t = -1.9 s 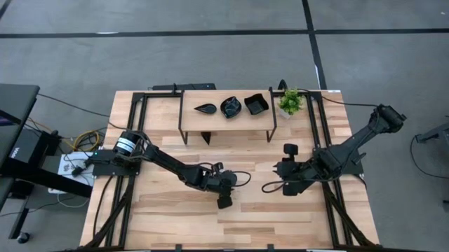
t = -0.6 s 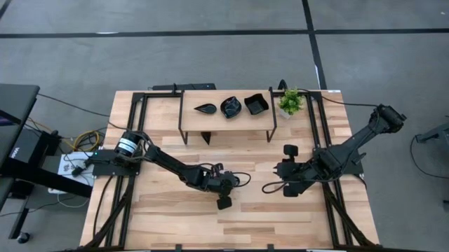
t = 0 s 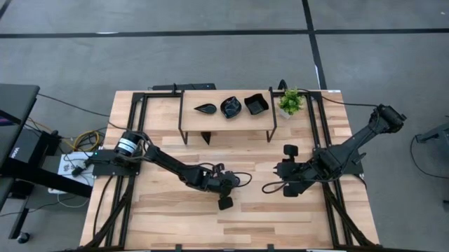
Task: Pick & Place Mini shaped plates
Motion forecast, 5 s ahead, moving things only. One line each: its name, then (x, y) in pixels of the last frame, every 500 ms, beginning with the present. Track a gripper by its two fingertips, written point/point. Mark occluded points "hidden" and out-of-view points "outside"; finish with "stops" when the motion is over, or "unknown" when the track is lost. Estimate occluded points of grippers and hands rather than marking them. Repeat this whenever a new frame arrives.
black teardrop dish: (230, 181) (232, 183) (222, 161) (202, 124) (198, 108) (202, 107) (206, 108) stops
robot's left gripper: (233, 187)/(233, 188) (234, 189)/(234, 189) (225, 170)/(225, 170) (205, 126)/(206, 126) (199, 113)/(199, 113) (203, 114)/(203, 114) (207, 113)/(207, 114) (207, 111)/(207, 112) (207, 109)/(207, 111) (206, 107)/(206, 109) (212, 109)/(212, 111)
robot's right gripper: (273, 171)/(274, 168) (273, 171)/(274, 168) (265, 167)/(266, 164) (251, 152)/(252, 149) (250, 147)/(251, 145) (237, 155)/(239, 153) (234, 158)/(235, 156) stops

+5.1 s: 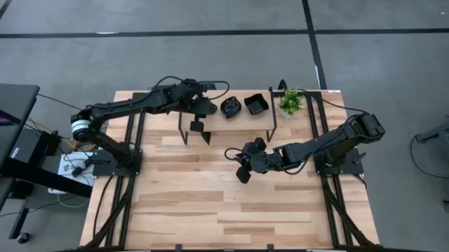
robot's left gripper: (214, 110)/(214, 112) (216, 113)/(216, 115) (215, 113)/(215, 114) (212, 108)/(212, 110) (215, 113)/(215, 115) (212, 109)/(212, 111) (211, 106)/(211, 108) (199, 112)/(199, 114) (208, 98)/(208, 100) stops

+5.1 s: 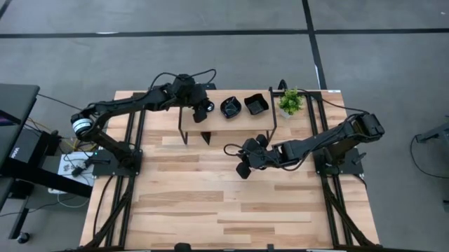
robot's left gripper: (208, 100)/(209, 101) (209, 102)/(209, 103) (209, 100)/(210, 101) (209, 97)/(209, 98) (209, 97)/(209, 98) (208, 99)/(208, 100) (208, 99)/(208, 100) (207, 93)/(208, 95) (205, 117)/(205, 119) (193, 149)/(193, 151) (192, 166)/(191, 169)
robot's right gripper: (236, 154)/(238, 152) (236, 154)/(238, 152) (236, 154)/(238, 152) (236, 154)/(238, 152) (236, 153)/(238, 150) (236, 152)/(238, 150) (236, 152)/(238, 150) (236, 152)/(238, 150) (240, 154)/(242, 151) (257, 164)/(260, 163) (254, 169)/(257, 167)

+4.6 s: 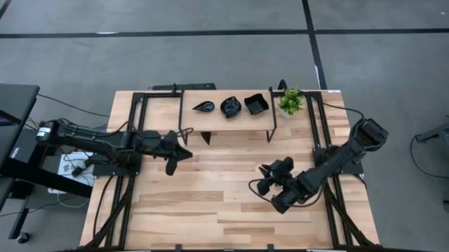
robot's left gripper: (192, 155)/(192, 156) (190, 169)/(190, 172) (187, 178)/(187, 181) (184, 171)/(183, 175) (183, 164)/(182, 167) (183, 160)/(183, 163) stops
robot's right gripper: (259, 166)/(261, 164) (251, 168)/(255, 165) (247, 158)/(254, 154) (245, 149)/(251, 146) (243, 149)/(249, 146) (246, 136)/(252, 135) (247, 134)/(253, 133) (246, 131)/(252, 130) (248, 128)/(253, 128) (248, 127)/(253, 127) (250, 123)/(255, 123)

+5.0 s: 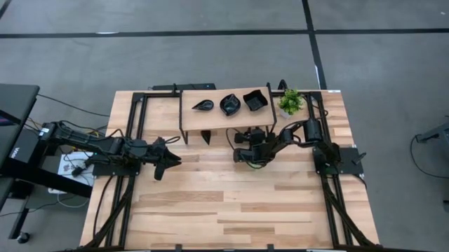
black teardrop dish: hidden (252, 121) (249, 130) (236, 147) (229, 161) (227, 169) stops
robot's right gripper: (250, 123)/(255, 123) (246, 124)/(251, 124) (239, 135)/(244, 134) (228, 153)/(233, 151) (222, 176)/(226, 172) (228, 186)/(232, 182) (227, 178)/(230, 173) (222, 179)/(224, 174) (223, 189)/(224, 184) (223, 195)/(224, 189) (216, 191)/(217, 186)

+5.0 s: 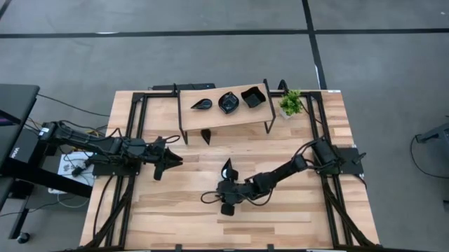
robot's left gripper: (183, 160)/(183, 163) (183, 160)/(183, 163) (183, 160)/(183, 163) (183, 160)/(183, 163) (183, 160)/(183, 163) (183, 160)/(183, 163) (183, 160)/(183, 163) (183, 160)/(183, 163) (186, 160)/(186, 163) (209, 163)/(208, 167) (219, 162)/(219, 166)
robot's right gripper: (216, 191)/(217, 186) (216, 185)/(218, 180) (221, 183)/(223, 178) (230, 179)/(232, 174) (239, 172)/(241, 167) (232, 180)/(235, 175) (233, 175)/(236, 170) (235, 169)/(238, 165) (241, 174)/(244, 169) (258, 163)/(260, 158) (262, 166)/(263, 161)

